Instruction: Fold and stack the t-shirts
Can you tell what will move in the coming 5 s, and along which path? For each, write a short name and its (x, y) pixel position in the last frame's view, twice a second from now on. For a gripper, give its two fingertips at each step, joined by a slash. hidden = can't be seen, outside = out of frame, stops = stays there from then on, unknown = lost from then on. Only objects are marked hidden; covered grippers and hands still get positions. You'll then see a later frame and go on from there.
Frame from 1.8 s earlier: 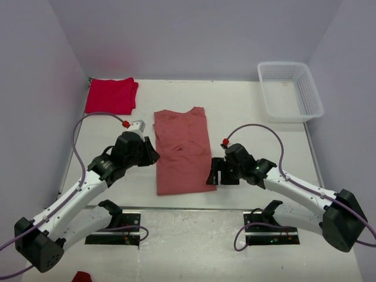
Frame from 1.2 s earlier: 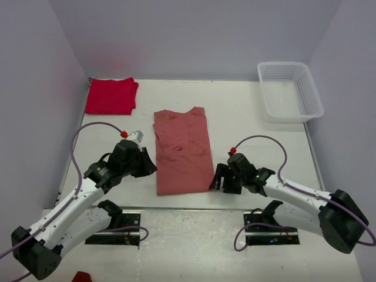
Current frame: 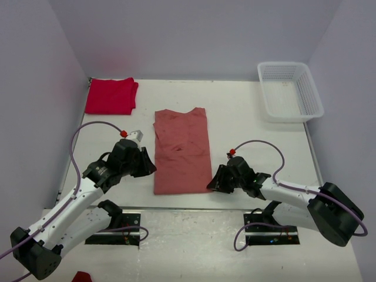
salmon pink t-shirt: (182, 152) (182, 152) (182, 152) (182, 152) (182, 152) (182, 152) (182, 153) (181, 152) (181, 145) (181, 139) (181, 133)
robot's left gripper: (152, 169)/(156, 168) (148, 172)/(153, 171) (143, 190)/(155, 187) (148, 195)/(156, 193) (150, 196)/(158, 193) (155, 193)/(158, 192) (157, 193)/(157, 193) (154, 190)/(154, 190) (154, 183)/(154, 183) (160, 147)/(160, 147) (158, 126)/(158, 126)
robot's right gripper: (207, 188)/(211, 189) (210, 190)/(210, 190) (210, 190)/(210, 190) (210, 190)/(210, 190) (210, 190)/(210, 190) (210, 190)/(210, 190) (208, 191)/(208, 191) (213, 192)/(213, 192) (212, 186)/(212, 186) (203, 148)/(203, 148) (205, 125)/(205, 125)

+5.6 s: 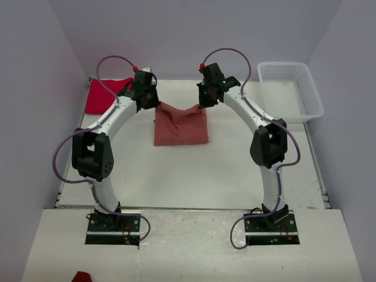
robot's left gripper: (158, 104)/(158, 104) (153, 105)/(159, 104) (160, 80)/(160, 80) (174, 111)/(174, 111) (167, 112)/(167, 112) (164, 116)/(164, 116) (158, 116)/(160, 115) (152, 79)/(165, 78) (164, 101)/(164, 101) (167, 111)/(167, 111) (166, 116)/(166, 116)
robot's right gripper: (201, 107)/(201, 107) (203, 108)/(215, 107) (206, 95)/(206, 95) (191, 108)/(191, 108) (195, 113)/(195, 113) (201, 113)/(201, 113) (206, 112)/(206, 112) (207, 96)/(211, 96) (189, 126)/(189, 126) (193, 129)/(193, 129) (197, 140)/(197, 140)

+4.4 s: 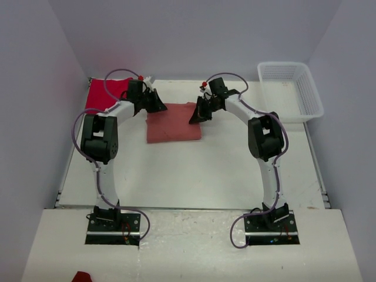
salmon pink t-shirt: (174, 123) (174, 123) (174, 123) (174, 123) (174, 123) (174, 123) (174, 123) (174, 123) (174, 123) (187, 125) (190, 125)
robot's left gripper: (167, 109)/(167, 109) (166, 115)/(166, 115) (165, 111)/(165, 111) (145, 90)/(158, 88) (140, 117)/(154, 115) (138, 127)/(150, 123) (142, 125)/(152, 122) (142, 126)/(153, 122) (146, 126)/(156, 122) (166, 122)/(173, 120) (177, 125)/(177, 125)
robot's right gripper: (190, 123)/(190, 123) (197, 141)/(197, 141) (196, 131)/(196, 131) (204, 122)/(207, 122) (214, 137)/(218, 137) (218, 142)/(222, 142) (218, 141)/(222, 141) (219, 139)/(223, 139) (216, 139)/(216, 139) (218, 133)/(219, 133) (221, 131)/(222, 131)

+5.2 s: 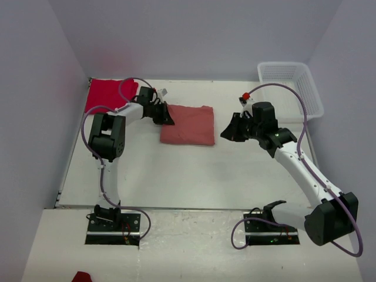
salmon pink t-shirt: (188, 125) (165, 105) (142, 93) (134, 84) (125, 85) (121, 87) (120, 88) (113, 84) (113, 89) (110, 96) (110, 97)
robot's left gripper: (173, 124)/(173, 124) (156, 97)/(156, 97) (135, 84)/(135, 84) (126, 75)/(126, 75) (119, 77)/(119, 77) (113, 78)/(113, 78) (112, 80)/(112, 80) (107, 75)/(107, 75) (106, 79)/(106, 79) (100, 93)/(100, 93) (80, 95)/(99, 96)
robot's right gripper: (221, 134)/(222, 134) (221, 139)/(222, 139) (218, 144)/(219, 144) (214, 150)/(214, 150) (214, 151)/(214, 151) (214, 152)/(215, 152) (214, 152)/(214, 152) (212, 153)/(213, 153) (213, 152)/(214, 152) (214, 157)/(215, 157) (212, 158)/(213, 158)

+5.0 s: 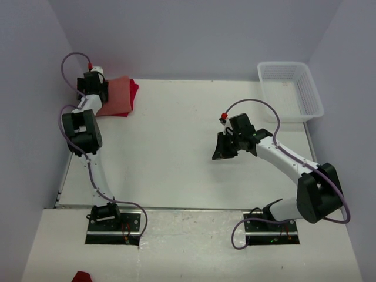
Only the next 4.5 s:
robot's left gripper: (82, 95)/(99, 97) (75, 44)/(99, 43) (96, 53)/(96, 53) (101, 82)/(101, 82) (100, 94)/(100, 94) (91, 86)/(91, 86) (84, 83)/(84, 83) (87, 93)/(87, 93) (83, 95)/(91, 93) (82, 75)/(99, 71)
robot's right gripper: (213, 158)/(214, 158) (211, 161)/(211, 161) (217, 151)/(217, 151) (218, 152)/(218, 152) (219, 154)/(219, 154) stops

